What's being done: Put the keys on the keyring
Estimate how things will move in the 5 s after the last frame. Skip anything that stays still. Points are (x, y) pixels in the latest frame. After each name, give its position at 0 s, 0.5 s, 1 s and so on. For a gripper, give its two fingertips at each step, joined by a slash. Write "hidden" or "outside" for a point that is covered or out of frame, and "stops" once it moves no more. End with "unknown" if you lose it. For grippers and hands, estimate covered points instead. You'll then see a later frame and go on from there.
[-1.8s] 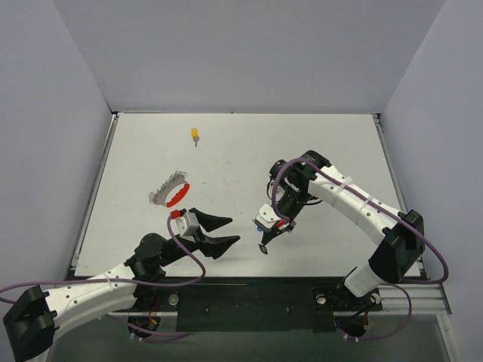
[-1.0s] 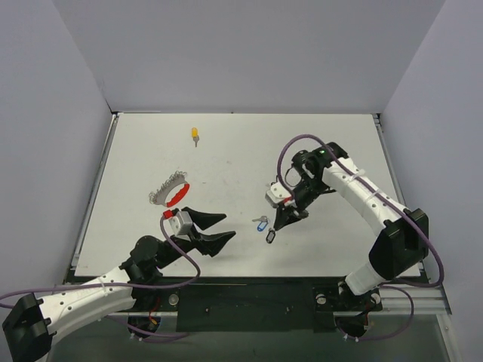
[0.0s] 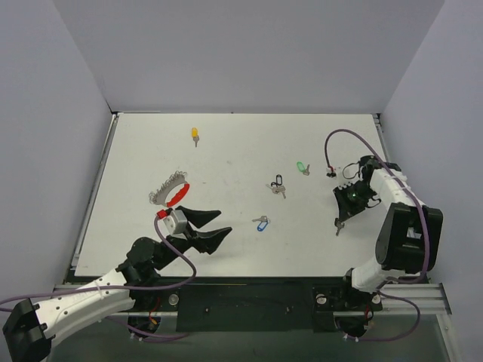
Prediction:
key with black tag: (339, 226) (329, 214) (321, 207) stops
robot's left gripper: (220, 211)/(231, 227) (218, 211)/(229, 226) (218, 211)/(229, 226) (218, 211)/(229, 226) (218, 211)/(229, 226) (218, 211)/(229, 226) (206, 197)/(223, 206) (169, 172)/(189, 170) (158, 177)/(173, 173) (157, 182)/(162, 181) (159, 186)/(164, 186)
robot's right gripper: (341, 221)/(343, 220) (332, 205)/(334, 204) (320, 199)/(322, 198) (315, 200)/(316, 199) (314, 199)/(316, 197) (312, 200)/(318, 196) (311, 182)/(319, 177) (303, 190)/(314, 183) (300, 194)/(307, 188) (295, 197)/(302, 192) (295, 197)/(302, 192)

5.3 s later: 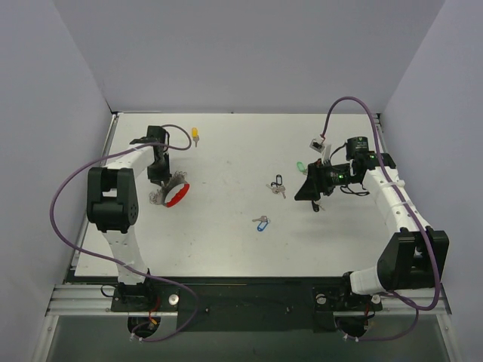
metal keyring with red handle: (170, 189) (170, 189) (170, 189) (170, 189) (170, 189) (172, 184) (180, 176) (208, 196) (221, 205) (232, 215) (238, 220)
robot's left gripper: (161, 185)/(165, 185) (161, 185)/(165, 185) (159, 183)/(163, 184) (161, 183)/(162, 183) (162, 184)/(162, 184) (163, 167)/(163, 167) (172, 163)/(172, 163) (208, 186)/(208, 186) (232, 208)/(232, 208) stops
robot's right gripper: (295, 198)/(302, 192) (295, 199)/(302, 193) (295, 199)/(302, 193) (295, 199)/(302, 194) (295, 199)/(302, 194) (295, 201)/(301, 195) (290, 216)/(292, 203) (266, 220)/(259, 202) (252, 220)/(249, 206) (246, 218)/(244, 208) (244, 221)/(242, 211)

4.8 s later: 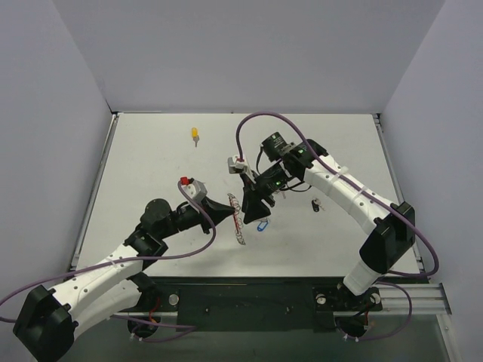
metal keyring with red handle: (237, 219) (239, 221) (240, 224) (243, 226) (245, 227) (245, 228) (243, 227) (245, 229) (260, 234) (268, 239) (269, 240)
robot's left gripper: (234, 209)/(234, 209) (235, 210)/(235, 210) (236, 210)/(236, 210) (236, 210)/(236, 210) (237, 210)/(237, 210) (238, 211)/(238, 211) (238, 212)/(238, 212) (239, 213)/(239, 213) (224, 203)/(230, 213) (243, 228)/(246, 240) (241, 230)/(245, 239)
robot's right gripper: (244, 221)/(242, 211) (241, 219)/(240, 209) (240, 218)/(239, 211) (239, 219)/(239, 213) (239, 219)/(238, 216) (240, 218)/(239, 216) (241, 220)/(241, 217) (242, 219)/(242, 217) (261, 228)/(260, 226) (272, 234)/(270, 232) (273, 234)/(271, 232)

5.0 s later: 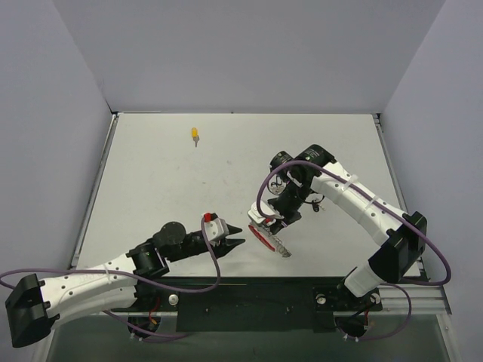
robot's left gripper: (242, 230)/(245, 239) (259, 241)/(260, 246) (264, 237)/(266, 241) (266, 235)/(268, 239) (267, 234)/(268, 237) (268, 235)/(268, 235) (262, 229)/(262, 229) (261, 230)/(261, 230) (261, 231)/(261, 231) (263, 235)/(263, 235) (255, 241)/(255, 241)
robot's right gripper: (273, 234)/(271, 232) (272, 235)/(270, 233) (271, 236)/(269, 234) (270, 236)/(269, 234) (271, 234)/(269, 232) (270, 235)/(269, 233) (270, 236)/(265, 231) (267, 235)/(263, 230) (267, 237)/(263, 231) (266, 238)/(262, 232) (265, 236)/(259, 229)

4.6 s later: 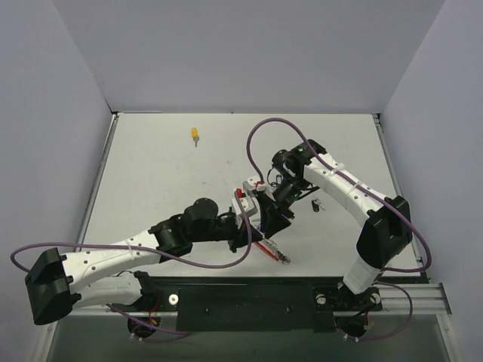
metal keyring with red handle: (267, 246) (260, 246) (255, 246) (256, 245) (256, 244) (255, 243) (256, 243) (257, 242) (255, 242) (257, 245) (259, 247)
robot's left gripper: (262, 237)/(262, 237) (254, 241)/(254, 241) (253, 240)/(253, 240) (253, 238)/(253, 238) (253, 236)/(253, 236) (253, 236)/(253, 236) (254, 237)/(254, 237) (253, 234)/(253, 234) (252, 233)/(252, 233) (252, 232)/(252, 232) (241, 229)/(245, 234)
robot's right gripper: (265, 237)/(262, 232) (265, 236)/(258, 228) (263, 237)/(256, 229) (261, 238)/(256, 232) (262, 240)/(259, 236) (261, 239)/(258, 234) (260, 236)/(256, 231) (257, 235)/(255, 232) (256, 233)/(254, 230) (255, 232)/(254, 231) (258, 239)/(257, 237)

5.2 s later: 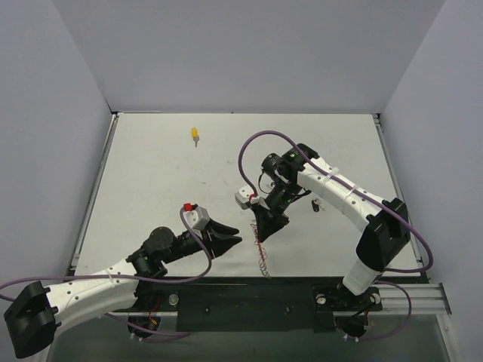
metal keyring with red handle: (260, 249) (257, 241) (256, 239) (256, 241) (257, 243) (256, 241) (255, 239) (255, 238) (259, 237) stops
robot's left gripper: (238, 230)/(242, 237) (254, 241)/(256, 249) (254, 237)/(255, 241) (251, 234)/(252, 238) (252, 236)/(254, 239) (253, 235)/(255, 238) (254, 234)/(254, 234) (252, 227)/(252, 227) (253, 229)/(253, 229) (254, 226)/(254, 226) (257, 229)/(257, 229)
robot's right gripper: (260, 241)/(259, 239) (259, 235)/(257, 233) (258, 235)/(256, 233) (258, 235)/(257, 234) (258, 235)/(256, 233) (258, 233)/(256, 231) (258, 233)/(256, 231) (260, 236)/(255, 230) (260, 236)/(255, 231) (260, 232)/(256, 227) (259, 231)/(257, 229)

